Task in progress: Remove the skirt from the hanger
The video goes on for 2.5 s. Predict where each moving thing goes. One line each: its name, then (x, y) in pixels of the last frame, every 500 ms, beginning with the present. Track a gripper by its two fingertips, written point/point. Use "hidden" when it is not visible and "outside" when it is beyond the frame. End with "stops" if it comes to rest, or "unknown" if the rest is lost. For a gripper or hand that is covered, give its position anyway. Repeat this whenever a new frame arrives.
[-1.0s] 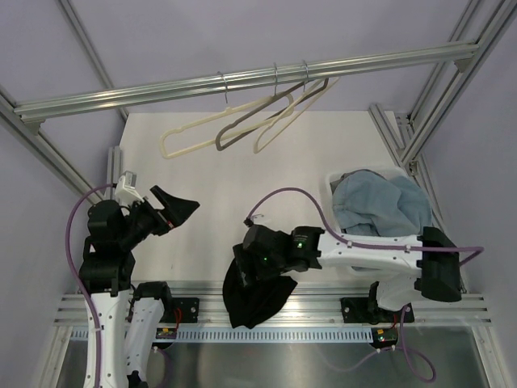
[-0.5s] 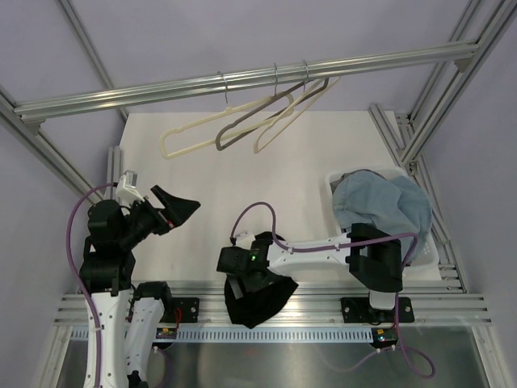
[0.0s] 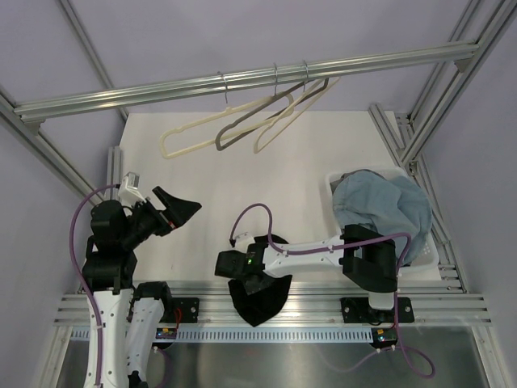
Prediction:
black skirt: (261, 281) (290, 243) (342, 203) (366, 230) stops
robot's left gripper: (183, 213)/(199, 203) (186, 212)/(202, 202) (187, 213)/(204, 203) (188, 216)/(205, 207) (189, 213)/(205, 204) (211, 213)/(226, 207)
robot's right gripper: (255, 287)/(262, 284) (277, 247)/(277, 247) (383, 177)/(384, 177) (365, 219)/(382, 226) (369, 192)/(401, 204) (332, 202)/(358, 210)

